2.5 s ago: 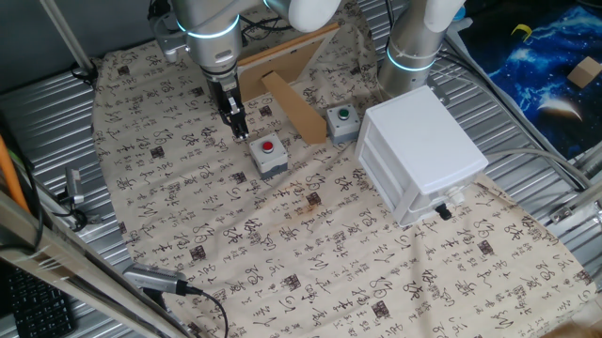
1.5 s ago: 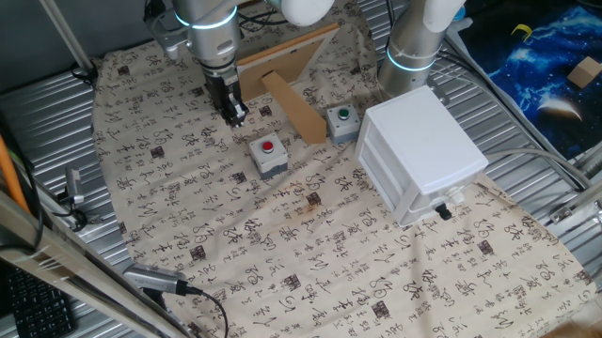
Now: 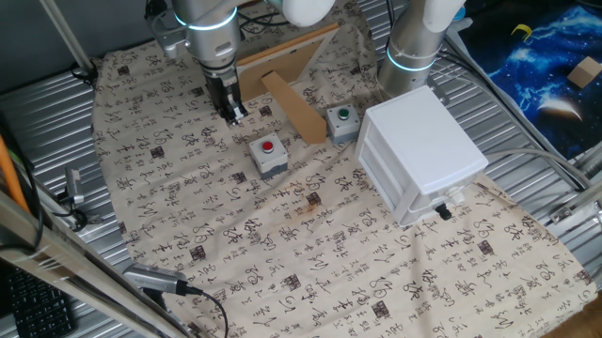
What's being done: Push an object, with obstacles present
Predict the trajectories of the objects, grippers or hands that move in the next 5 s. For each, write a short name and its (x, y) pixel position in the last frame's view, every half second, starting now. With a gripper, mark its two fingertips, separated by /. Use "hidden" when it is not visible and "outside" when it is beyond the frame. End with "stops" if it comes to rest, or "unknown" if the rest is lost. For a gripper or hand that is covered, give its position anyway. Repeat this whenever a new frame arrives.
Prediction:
gripper: (232, 125)/(232, 125) (232, 125)/(232, 125) (220, 125)/(220, 125) (212, 112)/(212, 112) (206, 104)/(206, 104) (206, 81)/(206, 81) (216, 64)/(216, 64) (237, 54)/(237, 54) (251, 52)/(251, 52) (262, 52)/(262, 52) (262, 57)/(262, 57)

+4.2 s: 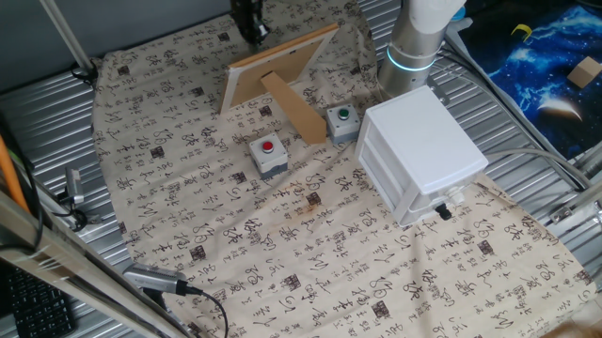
gripper: (256, 51)/(256, 51) (262, 54)/(262, 54) (263, 57)/(263, 57) stops

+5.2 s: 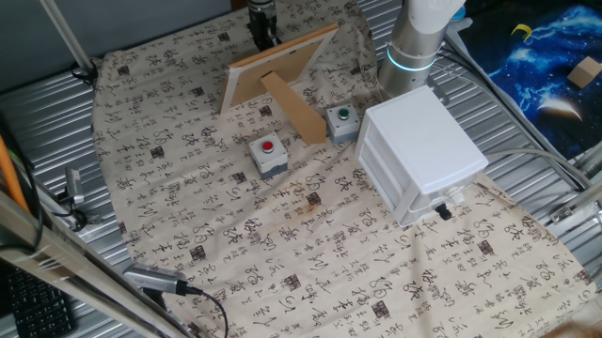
gripper: (266, 60)/(266, 60) (266, 60)/(266, 60) (266, 60)/(266, 60) (265, 59)/(265, 59) (264, 62)/(264, 62) (262, 61)/(262, 61) (261, 61)/(261, 61) (258, 63)/(258, 63) (255, 64)/(255, 64) (252, 65)/(252, 65) (250, 66)/(250, 66)

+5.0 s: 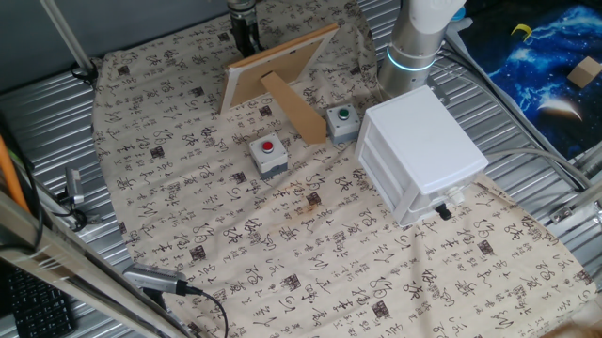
small wooden block: (237, 71) (236, 71) (236, 71) (236, 71) (236, 71) (233, 72) (229, 74) (225, 76) (216, 81) (205, 88) (197, 92)
gripper: (250, 66)/(250, 66) (250, 66)/(250, 66) (250, 65)/(250, 65) (250, 65)/(250, 65) (250, 65)/(250, 65) (250, 65)/(250, 65) (247, 66)/(247, 66) (237, 69)/(237, 69) (228, 73)/(228, 73) (216, 79)/(216, 79) (207, 83)/(207, 83)

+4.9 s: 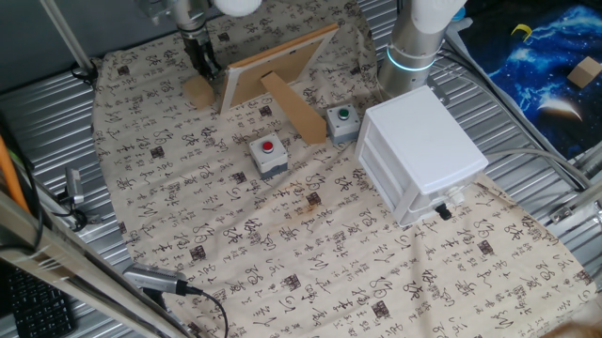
small wooden block: (198, 91) (192, 97) (189, 100) (185, 103) stops
gripper: (208, 83)/(208, 83) (204, 87)/(204, 87) (201, 94)/(201, 94) (197, 98)/(197, 98) stops

